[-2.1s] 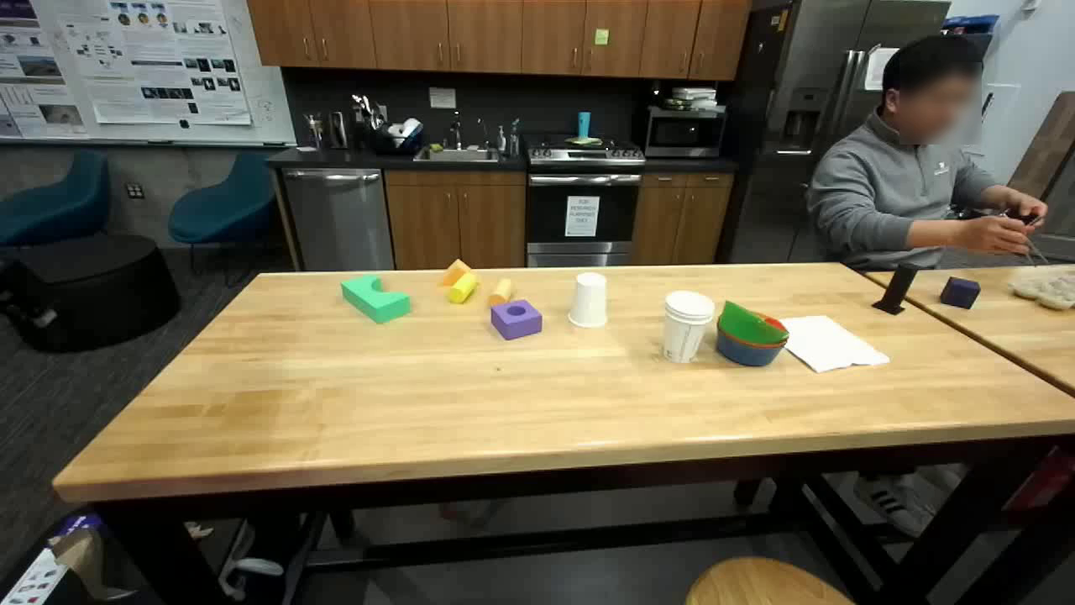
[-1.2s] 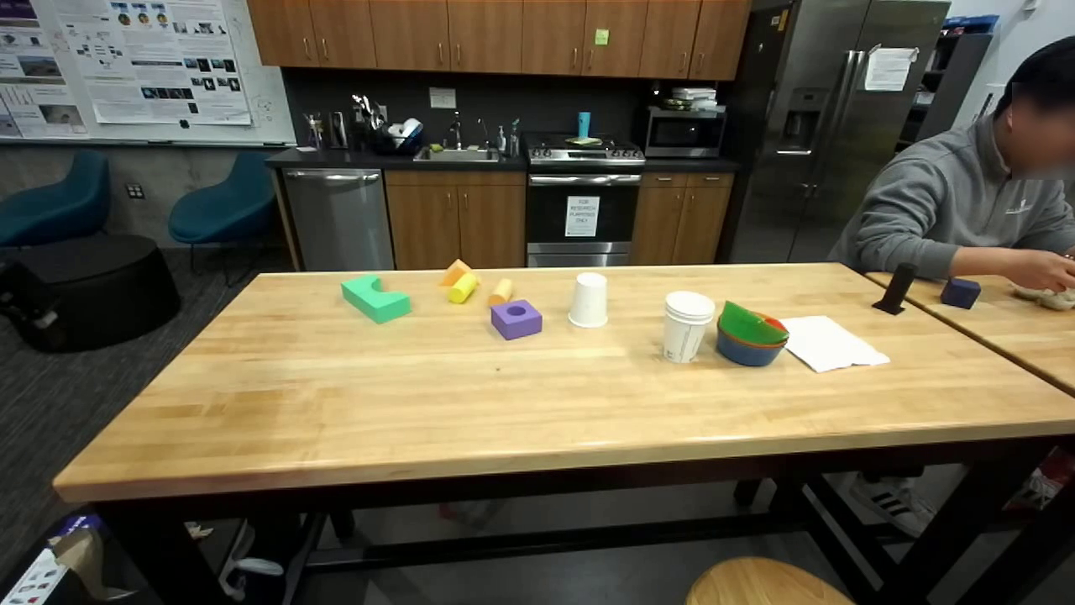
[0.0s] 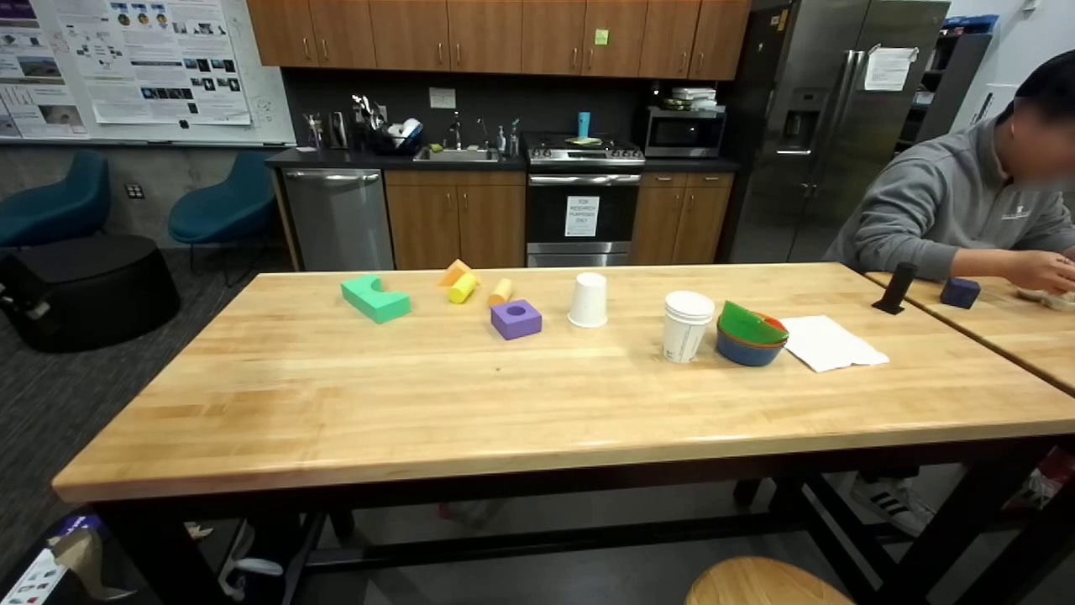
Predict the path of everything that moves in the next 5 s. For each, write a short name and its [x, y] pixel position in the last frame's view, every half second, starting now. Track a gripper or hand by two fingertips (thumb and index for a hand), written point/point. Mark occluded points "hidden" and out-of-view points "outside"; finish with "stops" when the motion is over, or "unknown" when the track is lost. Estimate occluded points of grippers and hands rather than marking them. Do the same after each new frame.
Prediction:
gripper: [53, 333]/outside [47, 319]/outside [74, 313]/[22, 310] [99, 312]/[51, 312] [127, 319]/[77, 324] [142, 319]/[89, 331] [155, 311]/[102, 324] [173, 282]/[123, 294] [192, 270]/[143, 280] [216, 267]/[169, 276] [244, 269]/[196, 276]

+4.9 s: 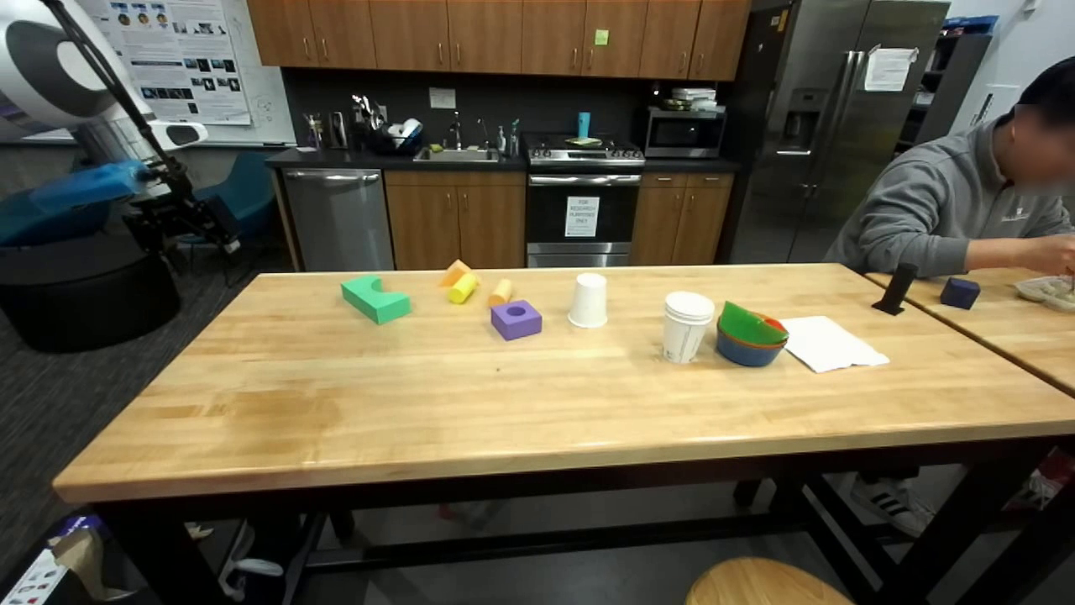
hand on the left: [1068, 261]/[1073, 271] [1068, 262]/[1073, 272] [1068, 264]/[1073, 274] [1068, 266]/[1073, 276] [1069, 266]/[1073, 276] [1070, 267]/[1073, 277] [1070, 267]/[1073, 277] [1070, 267]/[1073, 277] [1069, 274]/[1073, 284] [1069, 282]/[1073, 292] [1068, 289]/[1073, 299]
gripper: [240, 269]/[192, 276] [253, 262]/[205, 269] [266, 251]/[219, 258] [262, 223]/[215, 231] [260, 202]/[214, 210] [271, 207]/[225, 213] [276, 217]/[232, 221] [281, 213]/[237, 216] [280, 213]/[237, 216] [281, 214]/[237, 217] [299, 228]/[257, 231]

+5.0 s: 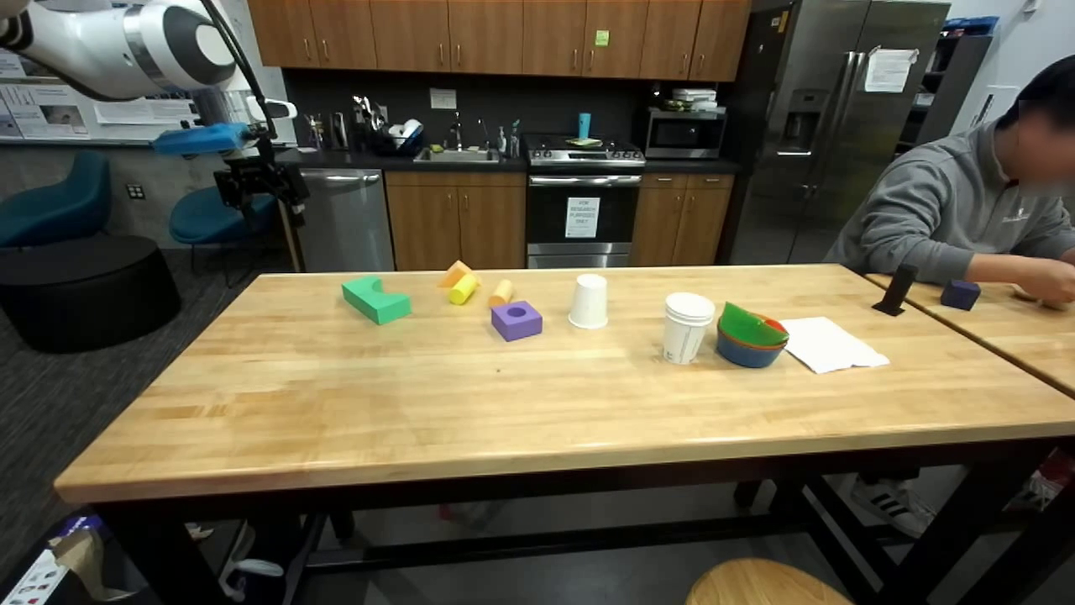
gripper: [299, 228]/[257, 231] [323, 240]/[284, 242] [332, 250]/[292, 253] [340, 249]/[297, 256] [346, 255]/[301, 263] [354, 267]/[309, 275] [363, 264]/[319, 272] [373, 246]/[331, 255] [379, 248]/[336, 257] [381, 254]/[340, 264] [381, 261]/[340, 271]

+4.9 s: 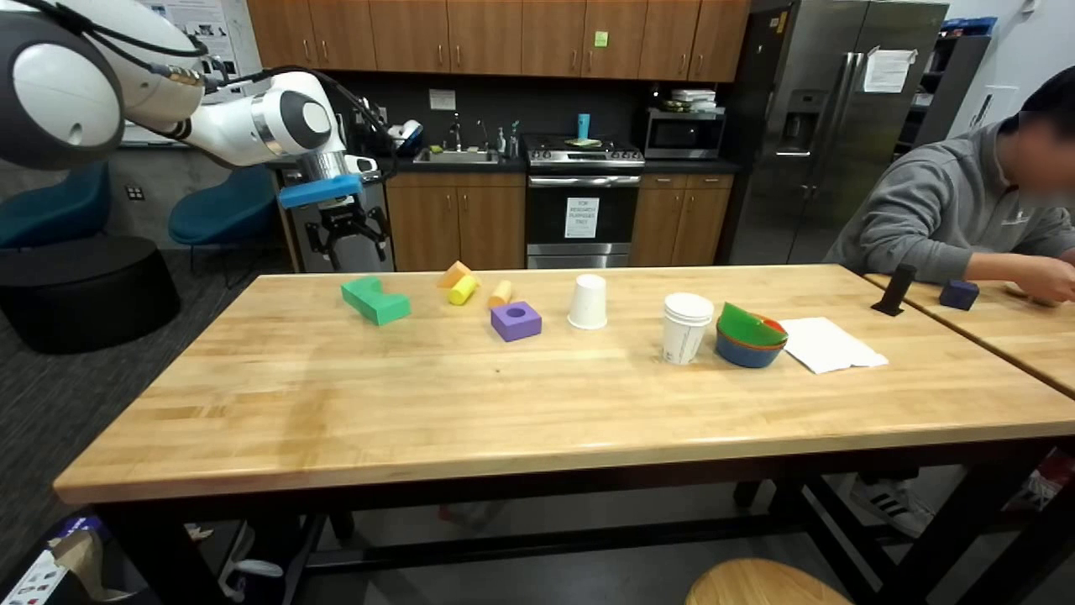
hand on the left: [1068, 286]/[1073, 296] [1068, 286]/[1073, 296] [1068, 274]/[1073, 284] [1068, 259]/[1073, 269] [1067, 247]/[1073, 257] [1067, 246]/[1073, 256] [1067, 248]/[1073, 259] [1069, 254]/[1073, 265] [1070, 259]/[1073, 271] [1070, 265]/[1073, 276] [1068, 275]/[1073, 287]
gripper: [381, 260]/[340, 270] [381, 264]/[339, 273] [380, 275]/[338, 284] [375, 294]/[333, 302] [376, 291]/[335, 300] [381, 285]/[340, 298] [382, 284]/[341, 298] [383, 285]/[342, 300] [386, 293]/[346, 308] stops

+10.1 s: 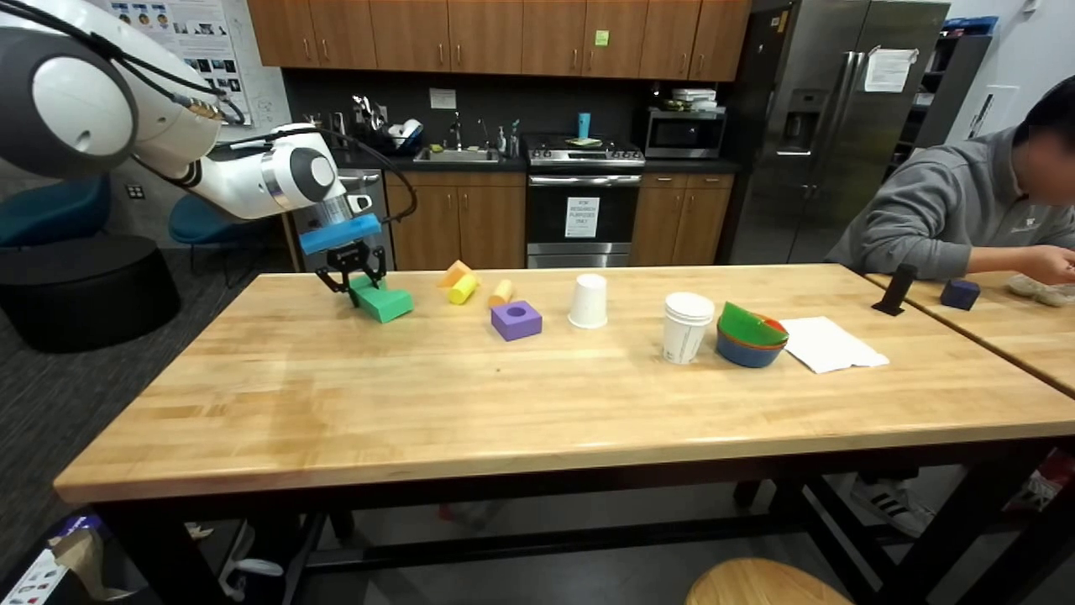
green foam arch block: [381, 297] [376, 289] [371, 280] [365, 271] [338, 253] [306, 244] [280, 245] [261, 248] [244, 249] [227, 250] [220, 267]
gripper: [379, 298]/[358, 305] [380, 297]/[359, 305] [378, 285]/[358, 292] [364, 270]/[343, 276] [342, 251]/[319, 256] [298, 240]/[273, 240] [280, 245]/[254, 242] [258, 249]/[230, 244] [231, 244]/[201, 236] [221, 247]/[191, 237] [216, 265]/[187, 254]

